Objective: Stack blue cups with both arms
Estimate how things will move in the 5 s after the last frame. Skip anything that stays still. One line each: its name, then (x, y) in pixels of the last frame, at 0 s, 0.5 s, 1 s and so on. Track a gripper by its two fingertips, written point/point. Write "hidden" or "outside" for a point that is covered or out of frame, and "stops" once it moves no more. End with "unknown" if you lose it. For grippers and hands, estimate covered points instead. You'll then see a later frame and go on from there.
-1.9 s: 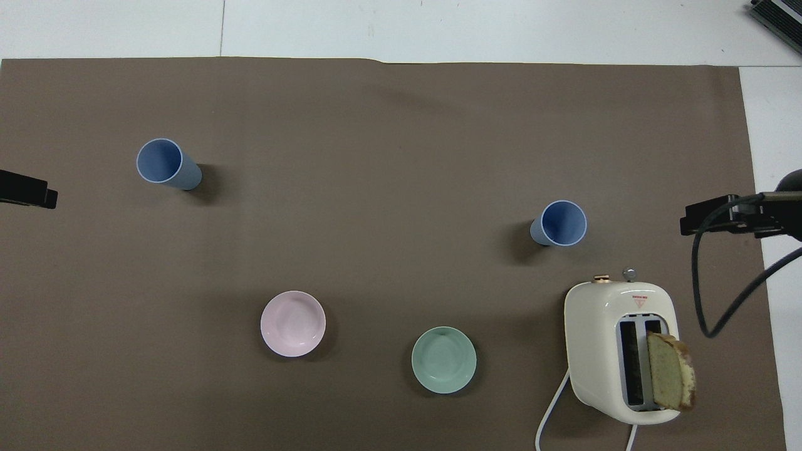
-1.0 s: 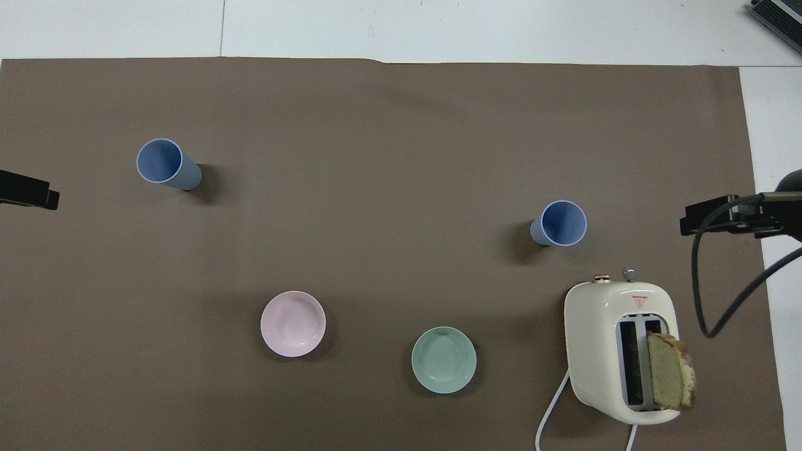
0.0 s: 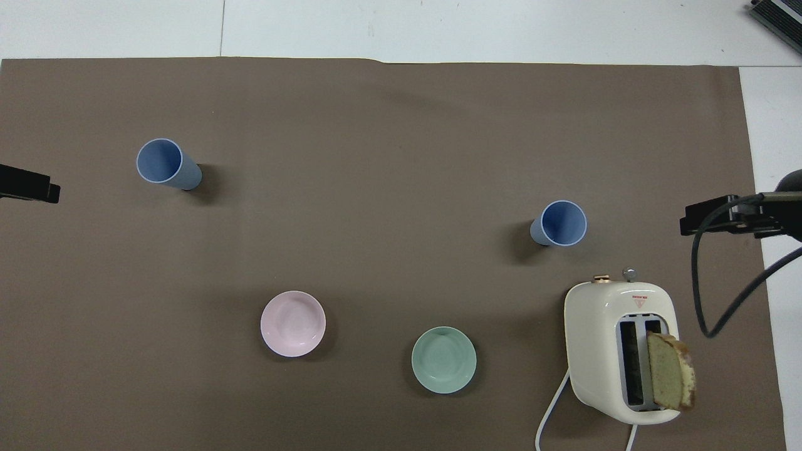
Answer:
blue cup: (168, 164) (168, 164) (168, 164) (168, 164) (168, 163) (167, 160) (186, 164) (301, 195) (367, 227) stops
left gripper: (60, 188)/(58, 200) (95, 166)/(93, 176) (138, 145)/(136, 156) (157, 149)/(152, 160) (156, 156)/(149, 164) (153, 153)/(147, 160) (172, 156)/(166, 163) (300, 189)/(289, 197) (373, 226)/(364, 231) (363, 216)/(361, 226) (282, 203)/(281, 217)
right gripper: (680, 229)/(685, 212) (680, 229)/(685, 212) (680, 231)/(685, 213) (680, 233)/(685, 215) (680, 234)/(685, 216) (679, 234)/(684, 217) (679, 234)/(684, 217) (679, 234)/(684, 217) (679, 234)/(684, 217) (670, 234)/(674, 217) (632, 230)/(634, 216)

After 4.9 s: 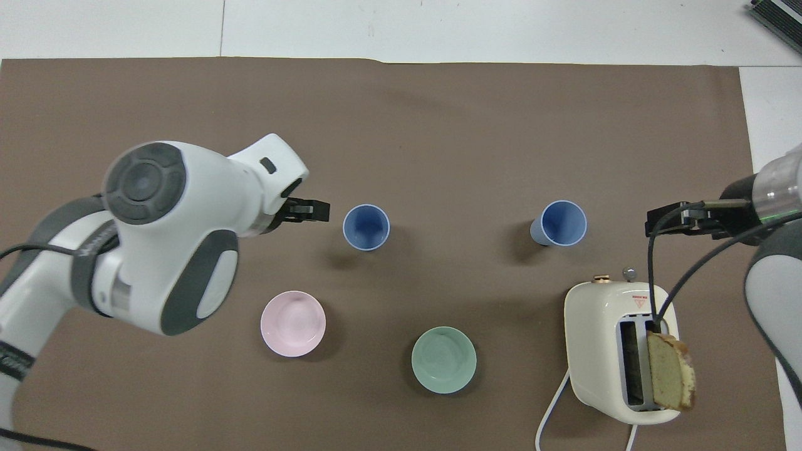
blue cup: (559, 224) (559, 224) (559, 224) (559, 224) (560, 223) (564, 215) (532, 206) (448, 211) (392, 217) (369, 218) (363, 219)
left gripper: (330, 205)/(328, 219) (166, 197)/(164, 211) (32, 192)/(29, 205) (40, 198)/(37, 212) stops
right gripper: (645, 232)/(648, 217) (598, 227)/(601, 213) (558, 223)/(562, 210) (556, 224)/(560, 214) (560, 221)/(564, 213) (565, 210)/(570, 202) (532, 200)/(537, 192) (444, 207)/(450, 200) (383, 215)/(389, 208) (357, 216)/(363, 209) (350, 217)/(356, 209)

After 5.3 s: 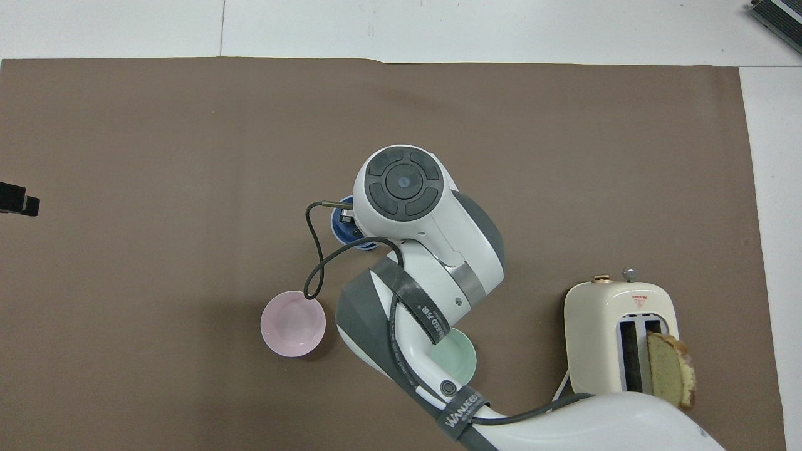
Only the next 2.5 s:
right gripper: (345, 220)/(351, 213) (347, 229)/(353, 222) (348, 230)/(352, 219) (355, 224)/(358, 210) (487, 193)/(491, 176) (669, 220)/(675, 202)

